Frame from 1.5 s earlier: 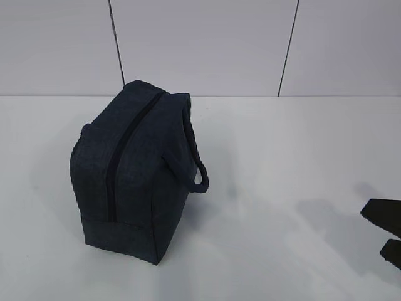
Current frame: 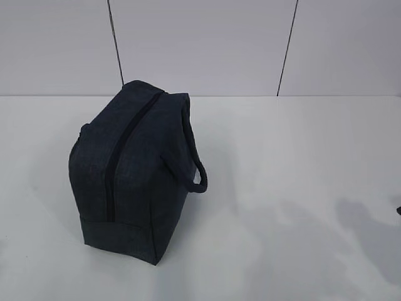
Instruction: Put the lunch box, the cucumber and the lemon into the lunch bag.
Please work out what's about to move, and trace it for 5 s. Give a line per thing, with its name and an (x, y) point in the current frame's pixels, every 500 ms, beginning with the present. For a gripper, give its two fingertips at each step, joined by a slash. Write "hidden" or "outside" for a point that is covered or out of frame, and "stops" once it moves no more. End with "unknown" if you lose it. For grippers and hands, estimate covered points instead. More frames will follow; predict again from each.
robot's right gripper: outside outside (357, 252)/(393, 257) (386, 278)/outside outside stops

